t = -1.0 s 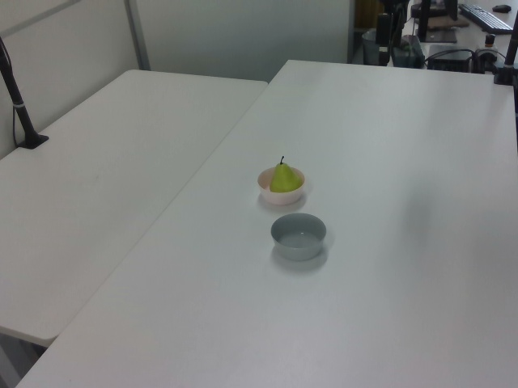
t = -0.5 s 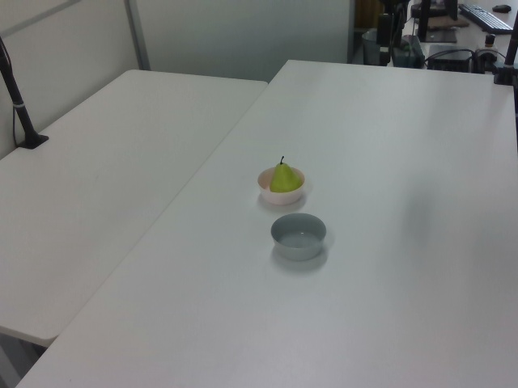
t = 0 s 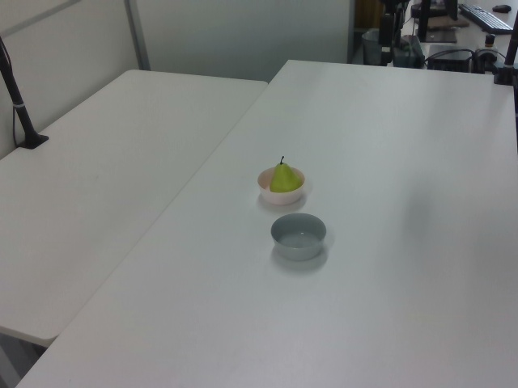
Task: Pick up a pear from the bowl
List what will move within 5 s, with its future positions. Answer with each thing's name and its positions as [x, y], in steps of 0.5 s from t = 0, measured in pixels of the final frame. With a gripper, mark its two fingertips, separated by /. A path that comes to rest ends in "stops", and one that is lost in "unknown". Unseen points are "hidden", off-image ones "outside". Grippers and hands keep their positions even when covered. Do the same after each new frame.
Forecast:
green pear: [285, 180] [285, 180] [285, 180] [285, 180] [285, 180] [285, 180] [285, 180] [286, 179] [283, 179] [281, 172] [281, 147]
gripper: [395, 48]/[386, 62] [382, 52]/[376, 66] [348, 84]/[343, 100] [318, 119]/[313, 137] [298, 153]/[291, 173] [294, 160]/[287, 180] [289, 167]/[281, 187] [289, 175]/[282, 192] [286, 179]/[280, 194] [282, 169]/[276, 185] [285, 142]/[275, 156]

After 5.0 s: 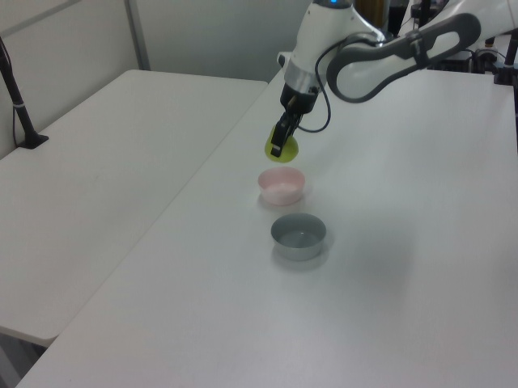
green pear: [281, 145] [286, 124] [299, 107] [302, 104] [294, 120] [289, 133] stops
gripper: [285, 141]/[275, 154] [290, 119]/[279, 131] [304, 103]/[292, 114] [306, 101]/[295, 112] [297, 116]/[287, 128] [294, 134]/[284, 146] [294, 132]/[282, 145] [291, 119]/[279, 134] [298, 100]/[284, 114] [316, 85]/[301, 99] [353, 66]/[338, 80]

